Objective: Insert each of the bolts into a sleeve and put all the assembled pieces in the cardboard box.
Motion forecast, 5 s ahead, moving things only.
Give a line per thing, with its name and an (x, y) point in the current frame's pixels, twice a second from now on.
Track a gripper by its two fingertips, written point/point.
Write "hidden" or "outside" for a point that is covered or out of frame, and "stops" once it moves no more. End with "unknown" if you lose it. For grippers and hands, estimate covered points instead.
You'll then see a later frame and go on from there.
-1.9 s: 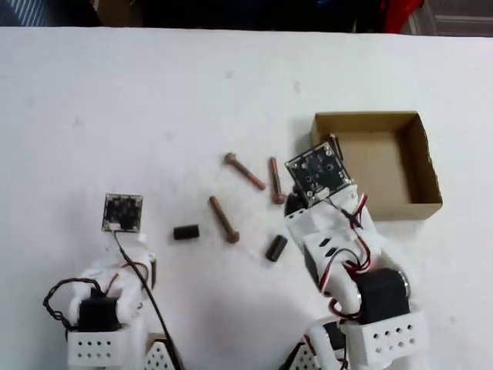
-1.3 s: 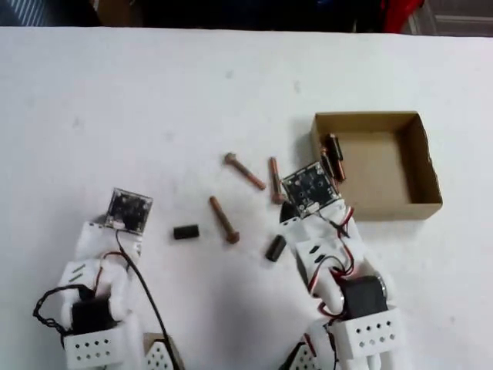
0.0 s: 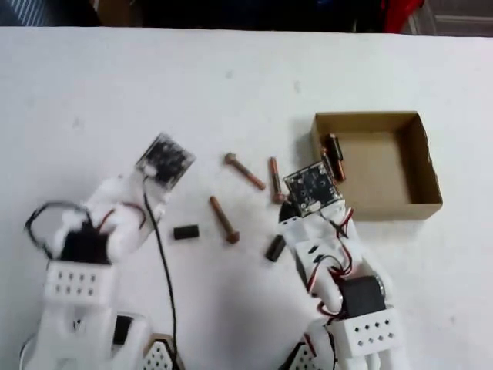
left gripper: (145, 207)/(150, 210) (190, 203)/(195, 211) (208, 203)/(211, 221) (222, 205)/(224, 228) (227, 207)/(231, 229) (230, 208)/(236, 228) (231, 208)/(238, 228) (231, 211)/(233, 228) (232, 213)/(230, 227) stops
right gripper: (285, 202)/(300, 196) (282, 209)/(297, 202) (283, 210)/(299, 202) (283, 211)/(300, 203) stops

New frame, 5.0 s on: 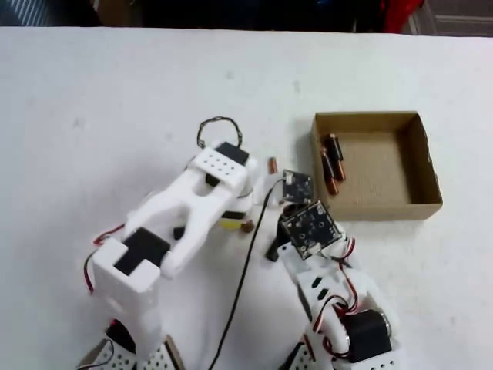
copper bolt: (228, 219) hidden hidden hidden (154, 203) (154, 207) stops
left gripper: (235, 215)/(233, 227) (236, 208)/(235, 220) (231, 202)/(231, 213) (200, 197)/(203, 206) (168, 192)/(176, 199) (156, 194)/(166, 200) (157, 197)/(167, 203) (157, 196)/(167, 202) (158, 195)/(167, 201) stops

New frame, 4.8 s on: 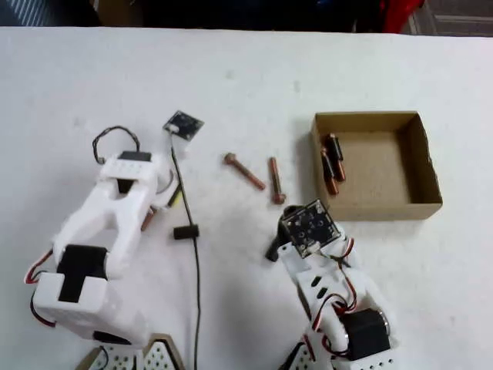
copper bolt: (156, 207) (154, 207) (153, 206) (154, 202) (160, 183) (157, 163) (159, 150) (169, 149) (188, 149) (197, 155) (202, 163)
black sleeve: (293, 215) (288, 217) (282, 218) (275, 217) (266, 204) (252, 198) (235, 199) (230, 202) (220, 205) stops
left gripper: (160, 193)/(169, 199) (157, 191)/(167, 196) (154, 189)/(165, 194) (154, 184)/(165, 188) (160, 164)/(172, 168) (156, 145)/(169, 148) (153, 145)/(168, 147) (161, 146)/(179, 149) (181, 145)/(199, 150) (190, 152)/(208, 155) (193, 160)/(211, 163)
right gripper: (282, 214)/(299, 206) (276, 216)/(293, 207) (271, 219)/(287, 209) (265, 217)/(281, 207) (254, 202)/(271, 192) (239, 194)/(257, 185) (223, 195)/(241, 186) (218, 198)/(236, 189) (207, 202)/(224, 191) stops

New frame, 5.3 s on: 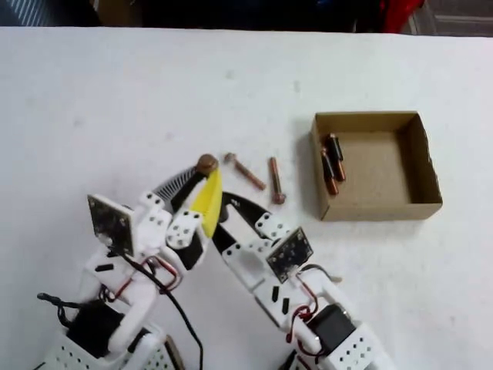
copper bolt: (208, 169) (214, 193) (217, 199) (218, 204) (220, 210) (261, 197) (299, 193) (313, 182) (336, 158) hidden hidden
black sleeve: (220, 207) (220, 208) (219, 209) (220, 210) (220, 212) (262, 200) (299, 196) (308, 190) hidden hidden hidden
left gripper: (199, 166)/(217, 170) (206, 190)/(224, 193) (207, 190)/(251, 207) (178, 173)/(212, 185) (149, 156)/(173, 162) (114, 182)/(118, 183) (108, 193)/(114, 193) (107, 196)/(113, 197) (124, 232)/(130, 232) (127, 258)/(133, 259) (127, 261)/(133, 261)
right gripper: (208, 204)/(226, 193) (208, 206)/(226, 194) (207, 205)/(226, 193) (207, 207)/(226, 195) (207, 208)/(226, 197) (249, 195)/(270, 186) (285, 189)/(307, 180) (301, 176)/(322, 170) (333, 158)/(352, 154) (352, 155)/(369, 152) (357, 153)/(374, 152)

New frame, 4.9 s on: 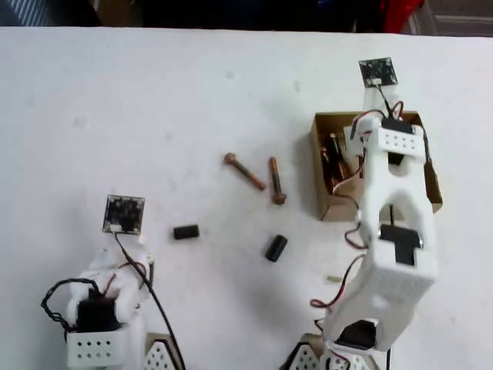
right gripper: (359, 153)/(374, 152) (351, 153)/(373, 151) (350, 140)/(377, 139) (331, 140)/(360, 131) (306, 170)/(340, 153) (299, 220)/(326, 206) (290, 244)/(315, 230) (278, 252)/(299, 236) (278, 254)/(294, 236) (282, 256)/(292, 234) (287, 258)/(287, 235)

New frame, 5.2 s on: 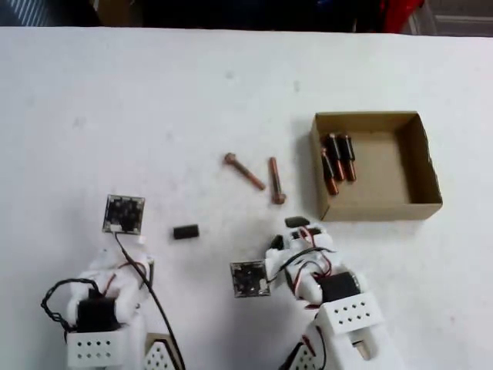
right gripper: (289, 259)/(285, 236) (281, 261)/(275, 239) (278, 260)/(273, 240) (277, 258)/(274, 244) (278, 256)/(275, 243) (277, 247)/(279, 234) (276, 238)/(282, 225) (266, 227)/(275, 214) (245, 215)/(255, 204) (232, 217)/(242, 205) (220, 218)/(229, 207)

